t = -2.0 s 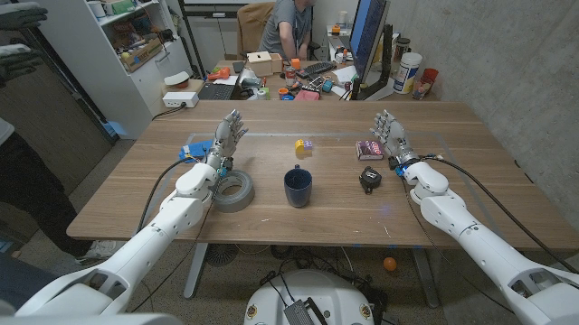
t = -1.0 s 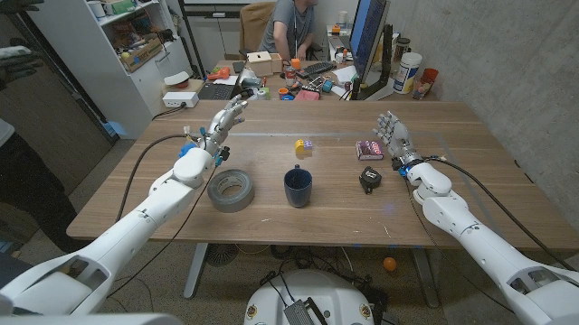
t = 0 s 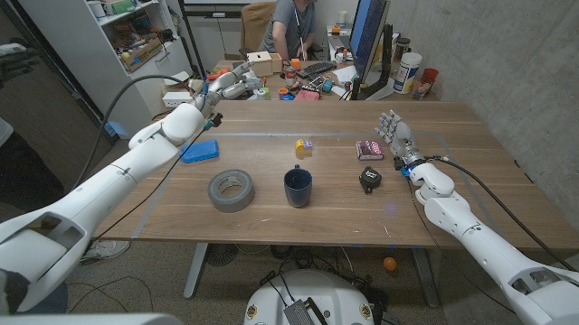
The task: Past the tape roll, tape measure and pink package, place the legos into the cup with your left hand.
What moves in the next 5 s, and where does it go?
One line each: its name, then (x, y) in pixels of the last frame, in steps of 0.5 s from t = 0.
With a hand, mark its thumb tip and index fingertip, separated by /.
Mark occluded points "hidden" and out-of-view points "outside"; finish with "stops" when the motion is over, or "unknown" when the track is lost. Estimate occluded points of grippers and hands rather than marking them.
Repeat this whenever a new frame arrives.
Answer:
left robot hand: (260, 82)/(252, 63) (264, 74)/(265, 46) (278, 69)/(286, 40) (294, 72)/(306, 42) (304, 77)/(320, 47) (310, 87)/(330, 57) (313, 99)/(333, 71) (312, 109)/(332, 83) (311, 117)/(330, 93) (310, 124)/(330, 103) (307, 130)/(328, 111)

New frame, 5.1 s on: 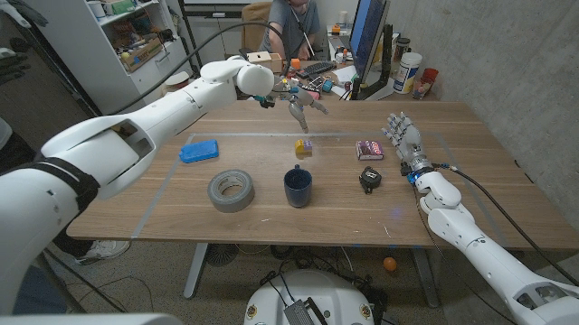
left robot hand: (307, 132)/(327, 113) (302, 137)/(323, 120) (301, 140)/(321, 124) (299, 143)/(317, 127) (299, 146)/(318, 130) (302, 146)/(322, 133) (304, 149)/(323, 137) (302, 151)/(321, 145) (301, 151)/(314, 149) (298, 148)/(309, 144) (295, 145)/(309, 140)

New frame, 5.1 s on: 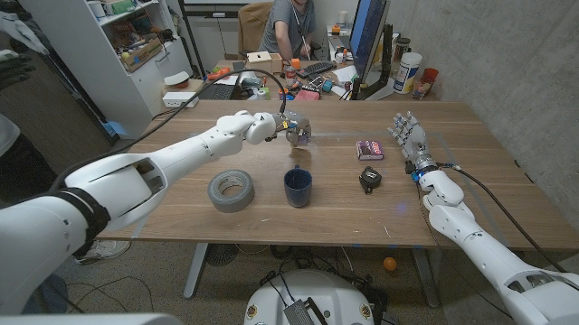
yellow and purple lego blocks: (299, 139) (301, 134) (304, 125) (307, 119) (310, 117) (313, 118) (317, 120) (323, 124) (328, 129) (330, 135) (325, 140)
left robot hand: (295, 144)/(308, 140) (297, 140)/(311, 135) (300, 133)/(314, 126) (302, 126)/(316, 118) (305, 125)/(320, 114) (308, 125)/(323, 114) (311, 126)/(327, 114) (316, 131)/(333, 117) (320, 136)/(338, 122) (322, 142)/(341, 128) (318, 146)/(337, 133)

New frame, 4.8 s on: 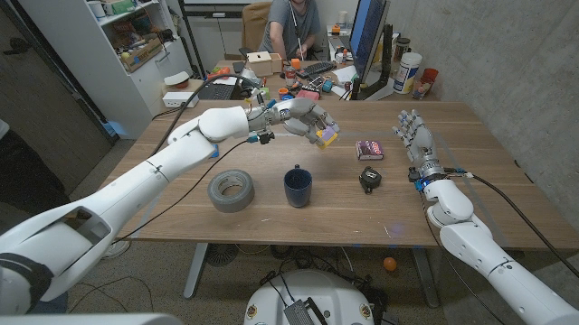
yellow and purple lego blocks: (327, 137) (322, 144) (314, 154) (305, 159) (295, 162) (292, 163) (294, 165) (296, 174) (296, 185) stops
left robot hand: (320, 144)/(339, 130) (314, 150)/(333, 137) (306, 159)/(326, 146) (297, 164)/(316, 152) (288, 167)/(307, 156) (285, 167)/(303, 157) (288, 170)/(306, 160) (291, 172)/(308, 162) (293, 169)/(309, 160) (294, 162)/(309, 150) (294, 152)/(308, 138)

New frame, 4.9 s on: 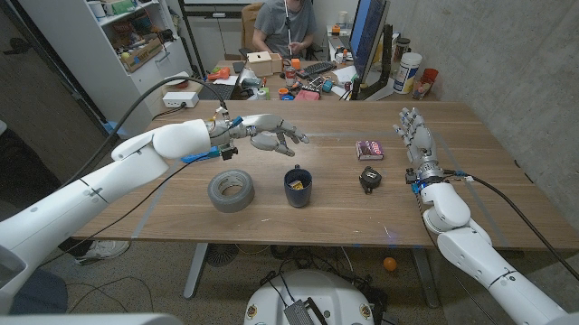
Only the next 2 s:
left robot hand: (294, 154)/(308, 142) (291, 140)/(305, 124) (289, 125)/(299, 105) (286, 107)/(293, 83) (284, 96)/(290, 69)

